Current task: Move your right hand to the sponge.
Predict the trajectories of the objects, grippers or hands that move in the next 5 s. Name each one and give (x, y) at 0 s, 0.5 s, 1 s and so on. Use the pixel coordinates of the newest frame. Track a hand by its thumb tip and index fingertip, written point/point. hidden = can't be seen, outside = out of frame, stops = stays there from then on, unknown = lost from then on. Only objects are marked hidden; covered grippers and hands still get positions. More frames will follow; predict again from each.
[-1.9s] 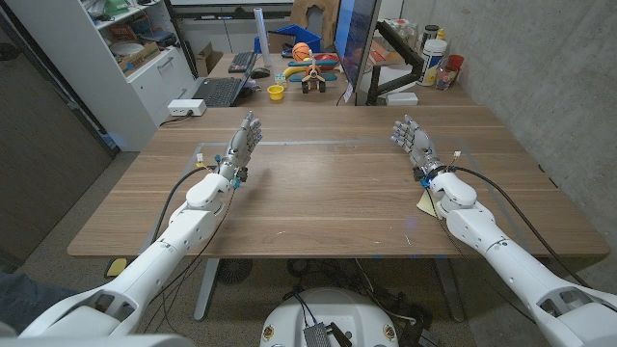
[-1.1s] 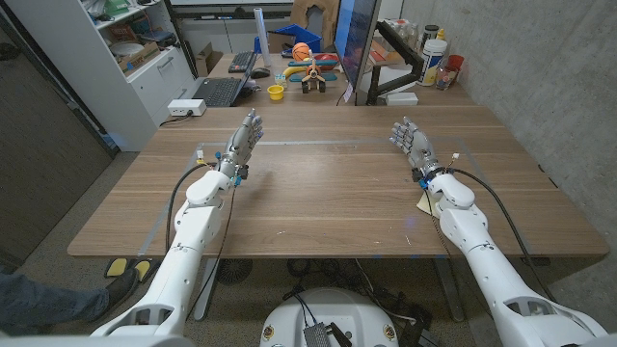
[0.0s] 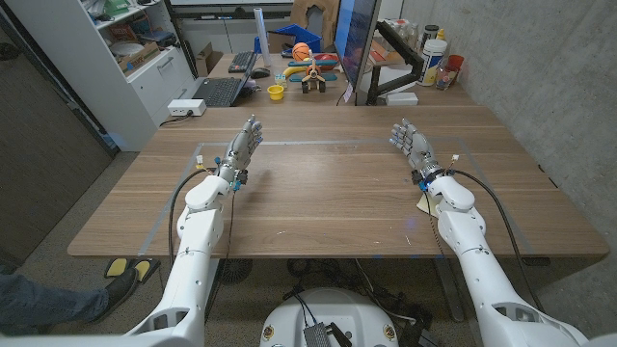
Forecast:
right robot hand: (404, 120)/(394, 125) (405, 119)/(396, 125) (406, 119)/(397, 125) (408, 120)/(399, 125) (411, 121)/(402, 126) (412, 121)/(404, 126) (413, 123)/(406, 127) (414, 124)/(407, 128) stops

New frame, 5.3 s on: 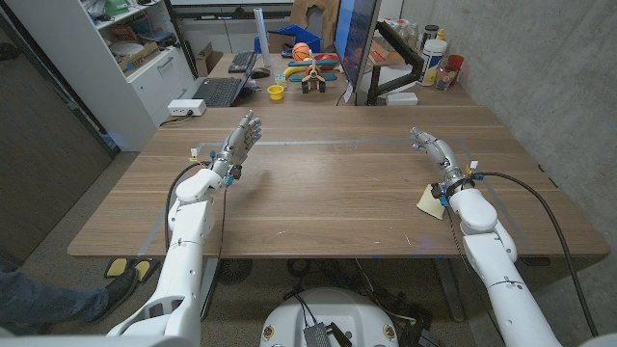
right robot hand: (414, 128)/(411, 131) (413, 130)/(412, 132) (413, 131)/(414, 133) (412, 132)/(415, 134) (412, 134)/(415, 134) (411, 136)/(415, 135) (411, 138)/(415, 136) (410, 141)/(415, 138) (410, 144)/(416, 141) (410, 148)/(416, 144) (410, 152)/(417, 148)

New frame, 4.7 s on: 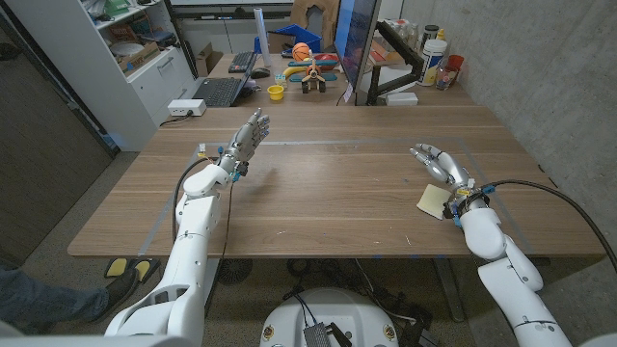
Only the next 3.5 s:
right robot hand: (410, 149)/(416, 146) (411, 154)/(418, 149) (412, 159)/(419, 153) (411, 163)/(420, 157) (411, 166)/(421, 160) (411, 169)/(421, 162) (409, 173)/(421, 166) (407, 178)/(421, 170)

